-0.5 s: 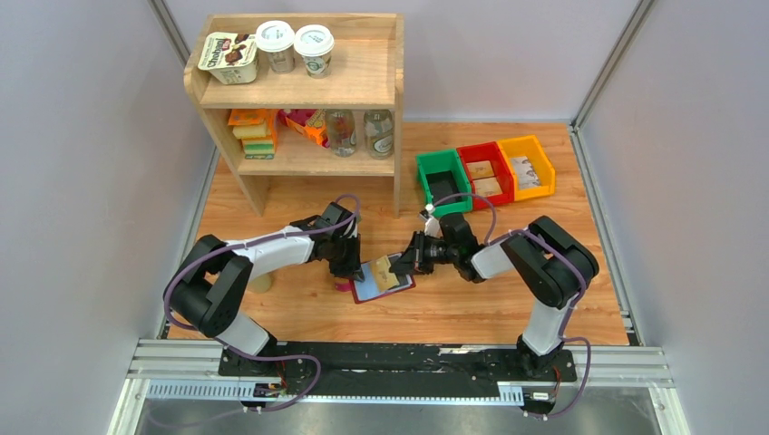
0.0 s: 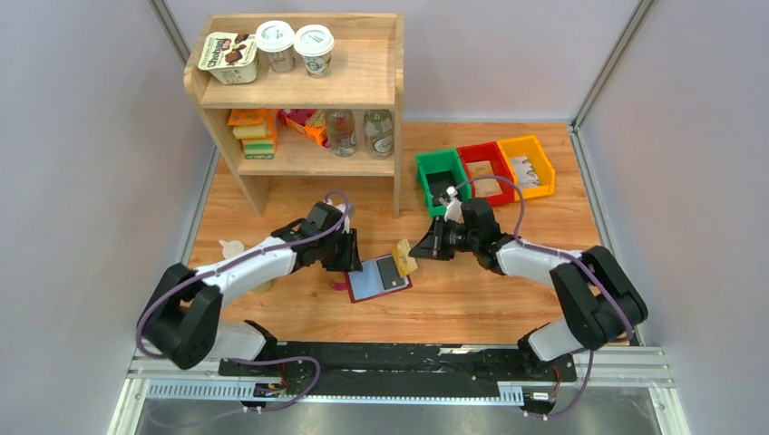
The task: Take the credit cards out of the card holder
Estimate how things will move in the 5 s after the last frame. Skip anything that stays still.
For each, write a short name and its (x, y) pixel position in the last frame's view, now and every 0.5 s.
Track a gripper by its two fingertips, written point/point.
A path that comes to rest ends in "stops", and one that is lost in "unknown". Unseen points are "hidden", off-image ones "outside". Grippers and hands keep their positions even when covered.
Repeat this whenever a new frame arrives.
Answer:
gold credit card: (404, 258) (401, 261) (399, 264) (393, 267) (387, 237) (391, 219) (393, 213) (434, 179) (464, 167) (479, 167) (480, 171)
robot's left gripper: (353, 269)/(362, 269) (362, 213)/(373, 225) (388, 241)/(386, 258) (389, 258)/(389, 258) (381, 233)/(381, 233) (379, 211)/(379, 211) (382, 210)/(382, 210) (360, 196)/(373, 201) (286, 211)/(310, 208) (260, 222)/(286, 216) (227, 229)/(256, 220)
robot's right gripper: (409, 253)/(409, 253) (418, 238)/(418, 238) (405, 259)/(405, 259) (399, 259)/(399, 259) (409, 261)/(421, 239) (403, 238)/(412, 222) (403, 215)/(403, 214) (436, 188)/(436, 188) (492, 170)/(492, 170) (483, 167)/(487, 168) (523, 156)/(557, 170)

